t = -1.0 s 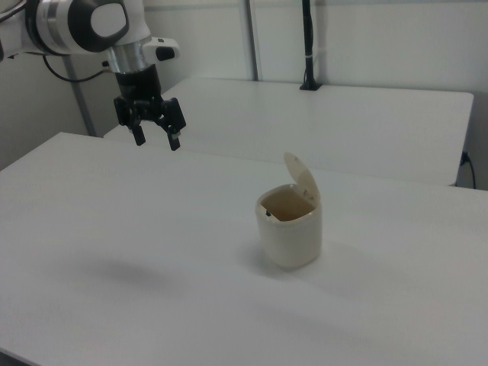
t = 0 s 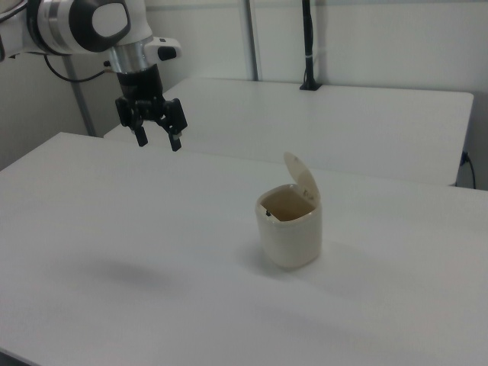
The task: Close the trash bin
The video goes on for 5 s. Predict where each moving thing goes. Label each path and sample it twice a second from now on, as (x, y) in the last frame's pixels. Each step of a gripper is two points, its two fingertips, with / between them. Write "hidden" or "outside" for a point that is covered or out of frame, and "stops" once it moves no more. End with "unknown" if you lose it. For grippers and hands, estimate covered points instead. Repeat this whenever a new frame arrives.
cream trash bin lid: (302, 178) (302, 178) (302, 178) (302, 178) (302, 178) (302, 178) (298, 185) (294, 191) (290, 196) (289, 200) (288, 203)
gripper: (177, 150)/(146, 146) (165, 154)/(159, 153) (168, 152)/(167, 152) (206, 147)/(206, 147) (260, 135)/(259, 135) (302, 133)/(301, 133) (308, 152)/(308, 151) (296, 169)/(296, 169) (278, 192)/(276, 191) (273, 204)/(271, 203) (273, 204)/(270, 204)

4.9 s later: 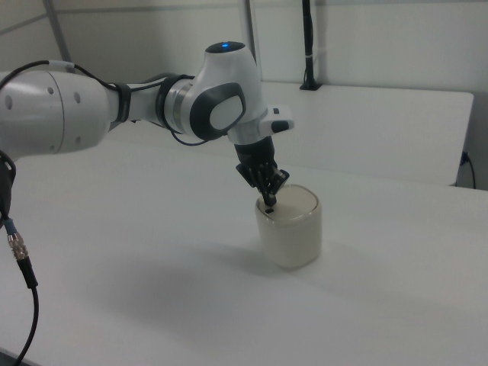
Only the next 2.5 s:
gripper: (273, 204)/(270, 203) (273, 203)/(269, 202) (216, 168)/(212, 167) (185, 156)/(180, 155) (175, 152)/(169, 151) (175, 150)/(159, 148)

